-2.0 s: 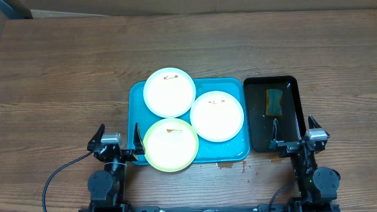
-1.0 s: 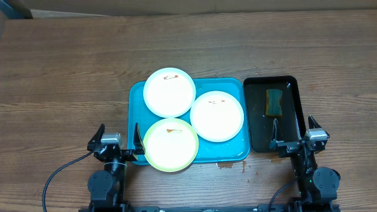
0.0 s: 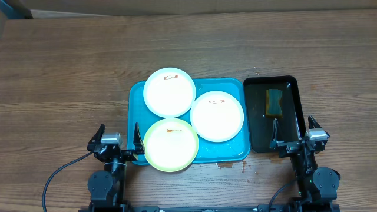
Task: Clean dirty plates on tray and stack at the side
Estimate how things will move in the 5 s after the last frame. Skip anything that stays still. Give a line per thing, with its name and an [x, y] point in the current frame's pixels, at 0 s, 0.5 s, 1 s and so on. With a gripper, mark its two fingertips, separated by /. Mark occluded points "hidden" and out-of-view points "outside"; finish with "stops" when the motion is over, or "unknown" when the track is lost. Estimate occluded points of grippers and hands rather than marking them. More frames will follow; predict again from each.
robot's left gripper: [104, 125]/[136, 124] [104, 125]/[136, 124] [104, 125]/[136, 124] [104, 125]/[136, 124] [107, 121]/[138, 122] [102, 122]/[136, 123] [125, 106]/[152, 101] [146, 136]/[148, 135] [143, 155]/[150, 153] [146, 148]/[164, 142] [149, 144]/[167, 137]
robot's right gripper: [275, 120]/[307, 118] [275, 120]/[307, 118] [275, 120]/[307, 118] [275, 120]/[307, 118] [275, 120]/[307, 118] [275, 120]/[307, 117] [275, 120]/[307, 117] [275, 120]/[307, 117] [275, 120]/[307, 118] [271, 121]/[303, 116] [278, 96]/[311, 93]

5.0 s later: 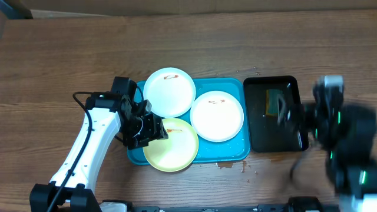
green and yellow sponge: [274, 102] [274, 102] [274, 103] [274, 105] [275, 107] [275, 109] [274, 112] [273, 112] stops
robot's left gripper: [149, 144]/[167, 137] [149, 144]/[168, 137] [149, 143]/[168, 136] [149, 144]/[168, 136] [149, 144]/[169, 136] [148, 145]/[169, 136] [148, 145]/[169, 136] [148, 145]/[169, 137] [141, 150]/[168, 140] [137, 159]/[166, 150] [139, 164]/[168, 154]
robot's right gripper: [278, 96]/[311, 93] [265, 87]/[286, 90] [260, 108]/[277, 111] [264, 111]/[282, 116] [265, 115]/[285, 119] [264, 120]/[277, 122] [259, 107]/[285, 111] [266, 103]/[282, 106] [260, 106]/[288, 112] [260, 107]/[287, 113] [254, 105]/[280, 112]

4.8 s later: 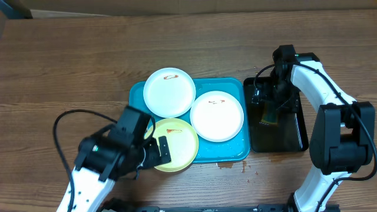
yellow-green plate: [171, 145] [171, 145] [171, 145] [179, 153] [183, 156] [176, 148] [171, 143] stops
robot's left gripper: [137, 162]/[168, 153] [145, 162]/[169, 153] [151, 173]/[164, 168] [156, 174]/[161, 172] [157, 174]/[157, 174] [144, 149]/[144, 149] [145, 146]/[145, 146] [137, 151]/[152, 148] [141, 161]/[155, 158] [137, 162]/[151, 154] [142, 161]/[150, 157]
robot's right gripper: [255, 105]/[281, 112] [254, 105]/[280, 112] [254, 104]/[280, 112] [254, 104]/[280, 111] [254, 104]/[281, 111] [255, 106]/[282, 113] [255, 104]/[281, 111] [259, 111]/[274, 114] stops

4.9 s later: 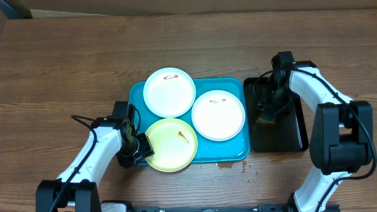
green and yellow sponge: [268, 111] [268, 112] [269, 112] [269, 113] [269, 113] [271, 114] [272, 114] [274, 113] [273, 110] [277, 110] [278, 109]
robot's left gripper: [138, 162]/[152, 155] [145, 159]/[145, 159] [142, 157]/[144, 156] [141, 158]/[144, 156] [138, 158]/[147, 155] [140, 157]/[147, 154] [141, 154]/[147, 151] [145, 153]/[145, 153] stops
robot's right gripper: [259, 111]/[274, 114] [265, 111]/[269, 113] [262, 114]/[273, 117] [259, 108]/[277, 113] [261, 104]/[278, 109] [270, 112]/[270, 112] [273, 108]/[273, 108] [274, 111]/[274, 111] [276, 103]/[276, 103] [278, 103]/[278, 103] [282, 103]/[282, 103]

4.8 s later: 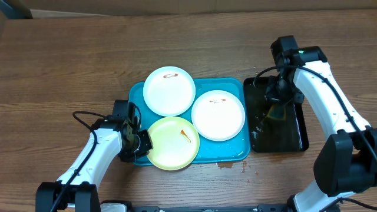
green and yellow sponge: [278, 109] [279, 110] [266, 107] [251, 107] [205, 122] [186, 130] [187, 134] [189, 136] [189, 138] [183, 141] [171, 136]
robot's right gripper: [281, 103]/[281, 103] [282, 102]/[282, 102] [268, 101]/[268, 101] [249, 100]/[249, 100] [193, 114]/[193, 114] [183, 123]/[183, 123] [187, 131]/[188, 130] [185, 134]/[192, 130] [190, 135]/[190, 135] [182, 142]/[182, 142] [168, 139]/[168, 139]

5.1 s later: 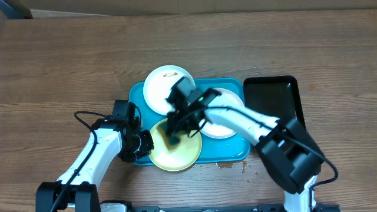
yellow-green plate: [175, 144] [175, 144] [175, 144] [175, 144] [175, 144] [172, 143] [170, 122] [184, 98] [223, 96] [261, 95] [276, 93]
green and yellow sponge: [168, 134] [224, 103] [275, 101] [275, 104] [275, 107] [275, 107] [275, 107] [275, 107] hidden hidden hidden
robot's left gripper: [149, 152]/[149, 152] [149, 153]/[149, 153] [149, 153]/[149, 152] [145, 155]/[151, 152] [145, 156]/[151, 154] [146, 156]/[146, 156] [139, 128]/[139, 128] [158, 97]/[158, 97] [219, 85]/[219, 85] [264, 89]/[264, 89] [262, 85]/[262, 85]
robot's right gripper: [170, 133]/[170, 133] [239, 94]/[239, 94] [276, 101]/[276, 101] [270, 101]/[288, 107] [308, 73]/[333, 91] [329, 77]/[351, 98] stops

